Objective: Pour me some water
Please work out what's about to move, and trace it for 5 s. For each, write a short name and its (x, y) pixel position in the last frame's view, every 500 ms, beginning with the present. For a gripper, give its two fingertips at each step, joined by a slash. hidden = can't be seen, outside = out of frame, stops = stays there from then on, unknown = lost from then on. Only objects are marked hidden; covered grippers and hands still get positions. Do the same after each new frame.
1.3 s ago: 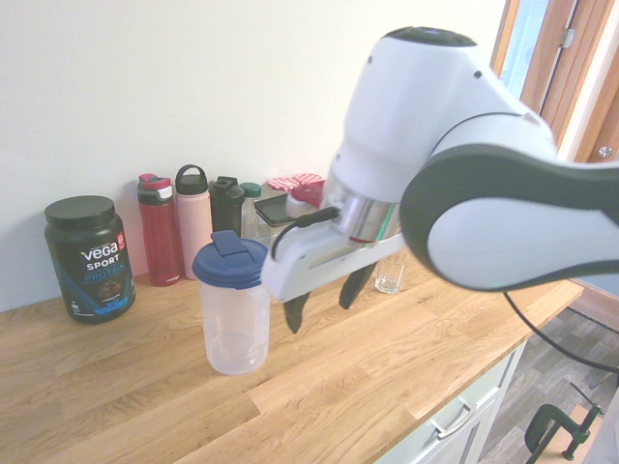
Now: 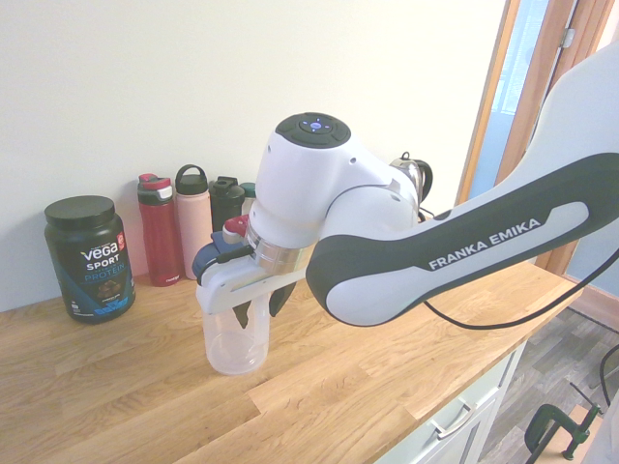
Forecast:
clear pitcher with blue lid: (235, 304) (236, 300) (237, 296) (320, 267) (429, 250) (472, 240) (465, 226) (459, 212) (459, 210) (463, 213) (474, 215)
robot gripper: (244, 328)/(273, 316) (247, 321)/(272, 310) (251, 315)/(271, 304) (347, 275)/(360, 266) (465, 250)/(468, 244) (508, 235)/(504, 231) (495, 216)/(490, 211) (482, 196)/(476, 191) (480, 192)/(473, 187) (484, 195)/(478, 190) (498, 197)/(493, 193)

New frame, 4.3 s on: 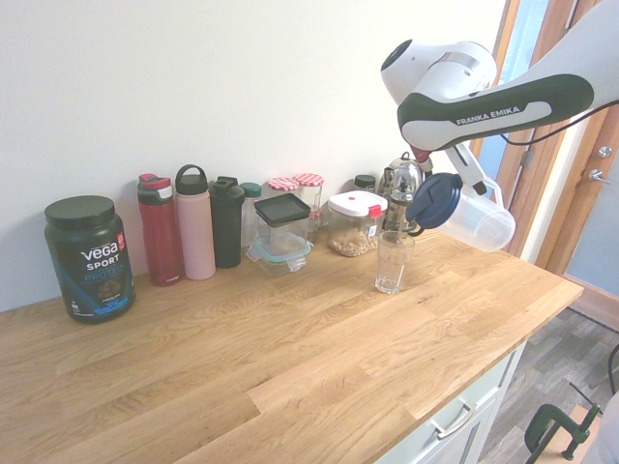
clear pitcher with blue lid: (461, 213) (470, 214) (472, 217) (462, 219) (470, 221) (483, 224) (487, 219) (363, 236) (273, 261) (254, 282) (243, 288)
robot gripper: (483, 194)/(476, 189) (493, 197)/(487, 192) (497, 202)/(494, 196) (485, 210)/(487, 204) (491, 219)/(497, 214) (500, 228)/(512, 225) (514, 221)/(526, 218) (382, 250)/(399, 245) (283, 276)/(305, 267) (260, 299)/(281, 289) (251, 305)/(271, 295)

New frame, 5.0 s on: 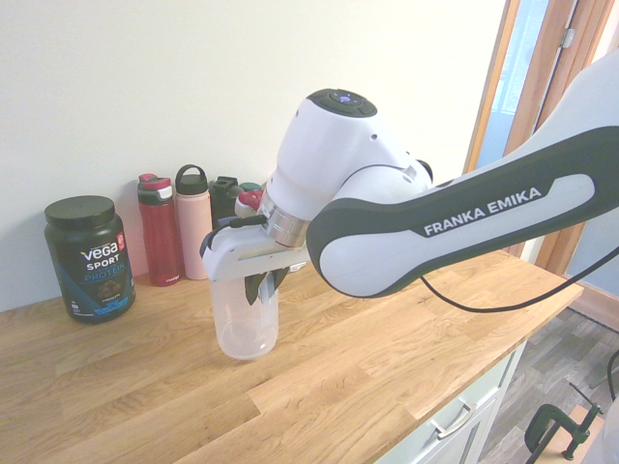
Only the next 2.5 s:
clear pitcher with blue lid: (243, 288) (236, 293) (220, 294) stops
robot gripper: (251, 305)/(271, 295) (243, 311)/(264, 300) (228, 314)/(249, 303) (226, 318)/(250, 306) (226, 322)/(255, 308) (226, 326)/(259, 310)

